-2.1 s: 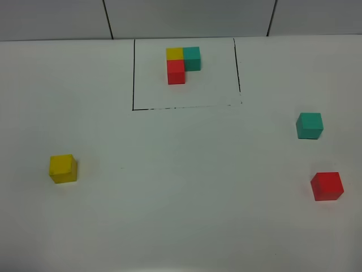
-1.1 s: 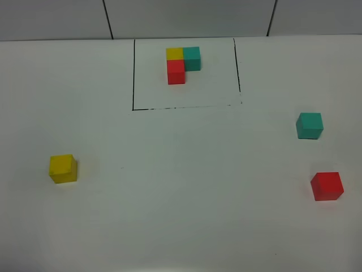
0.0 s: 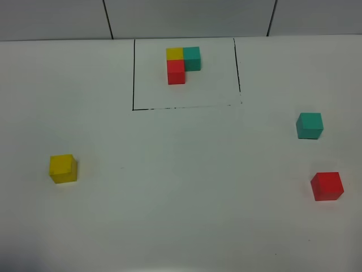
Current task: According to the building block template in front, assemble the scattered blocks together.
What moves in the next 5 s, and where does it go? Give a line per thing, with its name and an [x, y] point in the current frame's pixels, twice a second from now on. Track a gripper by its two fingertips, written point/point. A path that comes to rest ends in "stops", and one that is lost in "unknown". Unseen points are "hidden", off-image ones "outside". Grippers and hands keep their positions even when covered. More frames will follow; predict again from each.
yellow cube: [63, 169] [63, 169] [63, 169] [63, 169] [63, 169] [63, 169] [63, 169] [73, 159] [100, 133] [142, 128] [186, 118]
left gripper: outside [0, 188]/[8, 180] [0, 172]/[35, 167] [20, 176]/[66, 173] [23, 172]/[70, 168] [33, 175]/[78, 170] [42, 181]/[80, 177] [63, 167]/[82, 171] [98, 130]/[102, 149] [141, 121]/[137, 141] [182, 113]/[180, 134]

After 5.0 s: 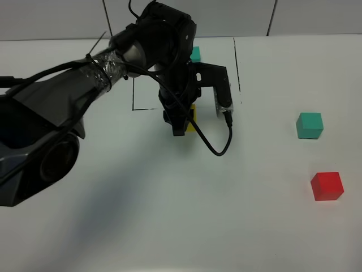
yellow cube: [186, 118] [192, 131] stops
left gripper: [182, 113]/[180, 134] [188, 125]/[187, 146] [188, 125]/[187, 146] [190, 121]/[188, 150] [192, 102]/[196, 134] [141, 70]/[158, 88] [53, 60]/[93, 74] outside outside outside outside

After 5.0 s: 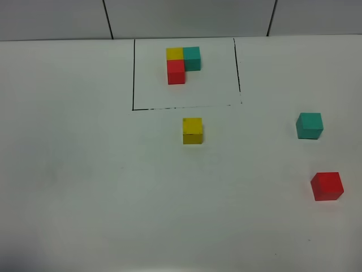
right gripper: outside outside outside outside outside outside outside outside [344, 140]/[361, 140] [307, 121]/[355, 119] [300, 131]/[344, 128]

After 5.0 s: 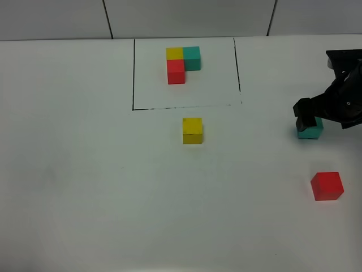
teal cube: [309, 126] [309, 126] [309, 126] [310, 126] [308, 123] [283, 116] [239, 124] [223, 129] [215, 131] [213, 131] [211, 132]
right gripper: [300, 131]/[344, 128] [295, 127]/[339, 126] [291, 132]/[333, 131] [293, 134]/[330, 134] [297, 136]/[319, 130] [279, 135]/[290, 113] [258, 142]/[248, 119] [237, 144]/[231, 123] [226, 146]/[222, 125] [224, 147]/[221, 126] [223, 148]/[219, 126]

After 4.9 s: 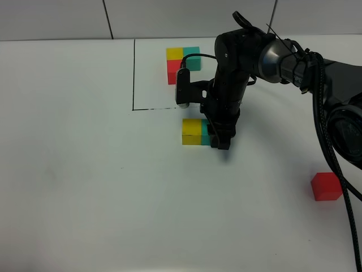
red cube: [327, 186] [327, 186] [327, 186] [327, 186] [327, 186] [327, 186] [327, 186] [327, 186] [327, 186] [325, 187] [260, 174]
right gripper: [222, 148]/[219, 126] [225, 148]/[219, 126] [226, 148]/[219, 126] [227, 146]/[220, 122] [225, 141]/[222, 113] [271, 143]/[300, 119] [315, 176]/[361, 173] [309, 187]/[356, 185] [308, 197]/[348, 195] [310, 201]/[338, 199] [247, 187]/[272, 186]

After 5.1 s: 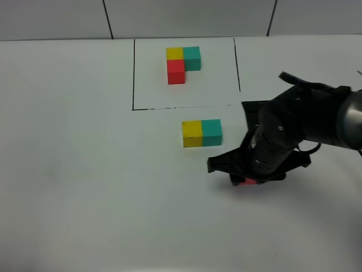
red cube: [248, 171] [203, 167] [197, 163] [196, 160] [194, 156] [192, 153] stops
right gripper: [235, 184]/[260, 183] [191, 179]/[215, 177] [186, 176]/[209, 174] [184, 172]/[207, 171] [182, 169]/[206, 168] [180, 165]/[204, 164] [180, 165]/[204, 164] [180, 165]/[204, 164] [182, 163]/[205, 162] [182, 163]/[205, 162] [179, 162]/[208, 160]

